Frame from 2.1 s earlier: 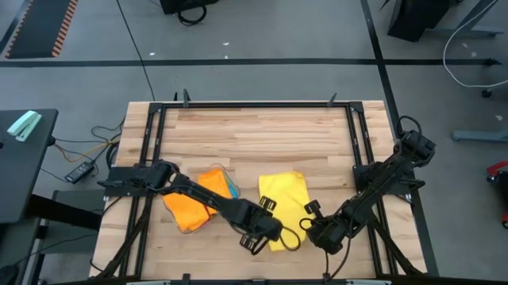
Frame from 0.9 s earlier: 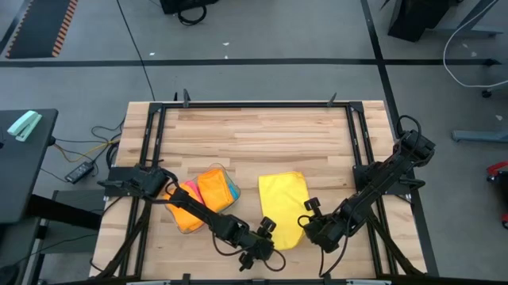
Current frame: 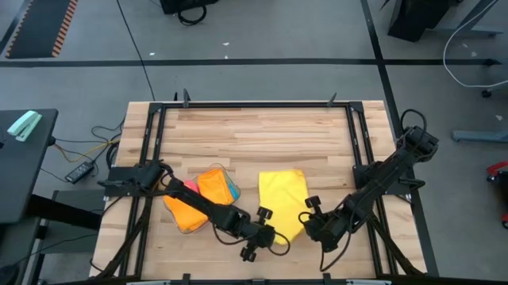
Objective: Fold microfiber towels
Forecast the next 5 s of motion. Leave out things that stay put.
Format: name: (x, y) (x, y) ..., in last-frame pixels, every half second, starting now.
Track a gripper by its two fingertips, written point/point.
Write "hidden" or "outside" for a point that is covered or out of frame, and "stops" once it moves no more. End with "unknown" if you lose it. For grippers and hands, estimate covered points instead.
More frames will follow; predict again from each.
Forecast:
yellow microfiber towel: (283, 207) (283, 197) (284, 197) (285, 197) (283, 198) (284, 191) (285, 187) (286, 185) stops
robot's left gripper: (270, 239)/(270, 240) (266, 226)/(265, 227) (266, 219)/(265, 224) (268, 210)/(268, 213) (269, 214)/(269, 215) (268, 212)/(268, 212) (267, 208)/(267, 209) (269, 206)/(269, 207) stops
robot's right gripper: (306, 227)/(306, 226) (305, 219)/(304, 219) (308, 223)/(308, 223) (308, 224)/(308, 223) (302, 209)/(302, 208) (303, 196)/(303, 196) (308, 191)/(308, 191) (310, 190)/(310, 190) (310, 188)/(310, 188) (312, 185)/(312, 184) (310, 184)/(311, 179)

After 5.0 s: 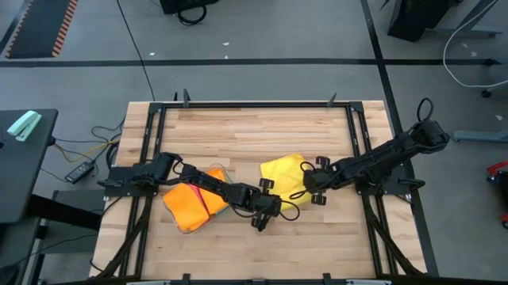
robot's left gripper: (270, 205)/(270, 206) (266, 205)/(266, 206) (265, 199)/(265, 200) (269, 183)/(269, 188) (270, 181)/(271, 188) (269, 190)/(269, 190) (267, 191)/(267, 191) (260, 190)/(260, 190) (253, 189)/(253, 190) (255, 182)/(256, 191) (255, 180)/(255, 190)
robot's right gripper: (310, 184)/(311, 179) (310, 183)/(311, 177) (306, 184)/(306, 177) (306, 184)/(306, 177) (306, 184)/(306, 177) (305, 184)/(305, 177) (306, 180)/(306, 173) (294, 177)/(295, 170) (288, 172)/(289, 165) stops

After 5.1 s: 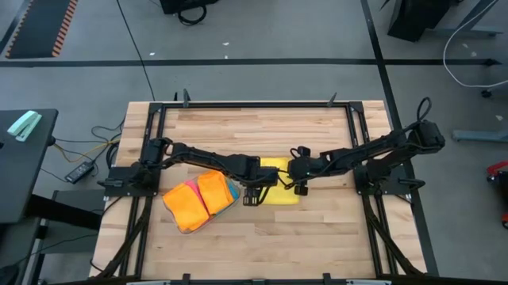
yellow microfiber towel: (276, 180) (275, 180) (274, 180) (273, 180) (273, 180) (273, 181) (274, 186) (280, 198) stops
robot's left gripper: (257, 179)/(257, 190) (264, 180)/(261, 191) (265, 197)/(260, 206) (266, 198)/(260, 208) (258, 197)/(248, 208) (263, 197)/(256, 207) (261, 197)/(257, 206) (278, 208)/(274, 217) (271, 212)/(267, 220) (268, 214)/(265, 222) (266, 208)/(262, 216)
robot's right gripper: (288, 176)/(288, 168) (285, 181)/(286, 169) (285, 181)/(285, 170) (287, 191)/(286, 180) (288, 194)/(286, 183) (282, 196)/(281, 184) (286, 196)/(285, 185) (296, 213)/(293, 202) (299, 216)/(295, 204) (299, 222)/(294, 210) (297, 203)/(296, 191)

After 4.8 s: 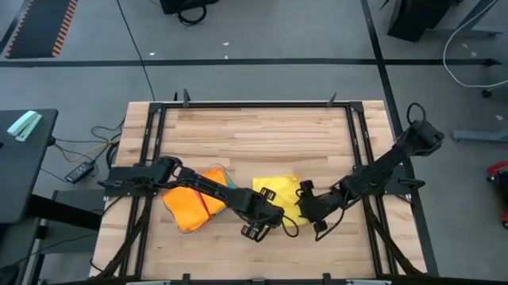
yellow microfiber towel: (279, 201) (279, 201) (279, 201) (280, 200) (281, 201) (281, 203) (281, 203) (282, 200) (282, 195) stops
robot's left gripper: (267, 213)/(263, 220) (263, 204)/(260, 211) (262, 202)/(259, 208) (261, 201)/(259, 207) (264, 182)/(264, 189) (265, 173)/(267, 180) (262, 179)/(262, 184) (264, 181)/(264, 182) (265, 179)/(265, 180) (265, 175)/(265, 177) (267, 191)/(267, 193)
robot's right gripper: (298, 217)/(295, 206) (297, 185)/(299, 175) (294, 183)/(296, 174) (296, 176)/(296, 175) (301, 182)/(301, 181) (301, 184)/(301, 184) (301, 185)/(301, 184) (301, 184)/(301, 183) (301, 179)/(301, 179) (302, 171)/(302, 171) (303, 186)/(303, 186)

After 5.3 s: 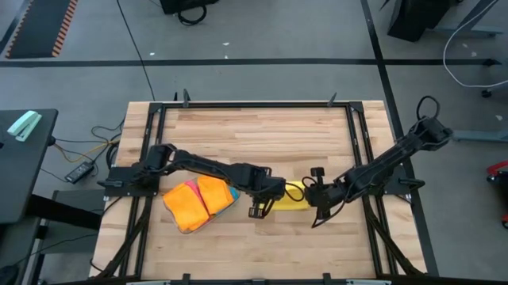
robot's left gripper: (267, 197)/(266, 197) (265, 202)/(265, 202) (262, 205)/(262, 206) (261, 208)/(260, 214) (262, 205)/(260, 214) (266, 206)/(264, 214) (262, 206)/(261, 213) (263, 200)/(262, 206) (262, 201)/(261, 207) (270, 201)/(269, 207) (268, 202)/(267, 207)
robot's right gripper: (305, 194)/(305, 193) (306, 200)/(305, 199) (306, 209)/(305, 205) (310, 209)/(308, 201) (295, 205)/(294, 197) (300, 203)/(300, 195) (299, 203)/(298, 195) (295, 210)/(293, 201) (293, 212)/(292, 204) (300, 198)/(298, 190) (298, 194)/(296, 186)

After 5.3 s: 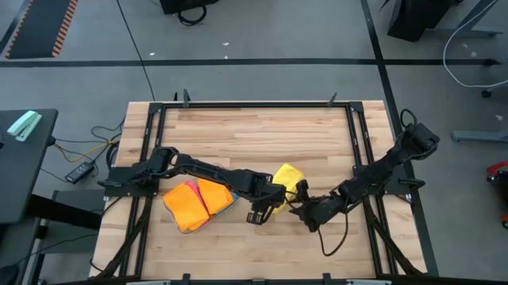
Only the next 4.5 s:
robot's left gripper: (267, 201)/(266, 206) (262, 190)/(261, 195) (268, 207)/(267, 210) (274, 212)/(274, 215) stops
robot's right gripper: (290, 209)/(287, 201) (290, 215)/(288, 207) (291, 219)/(288, 211) (289, 225)/(286, 217) (285, 219)/(283, 212) (285, 217)/(283, 211) (284, 218)/(283, 211) (285, 220)/(283, 214) (285, 218)/(283, 212) (285, 216)/(285, 216)

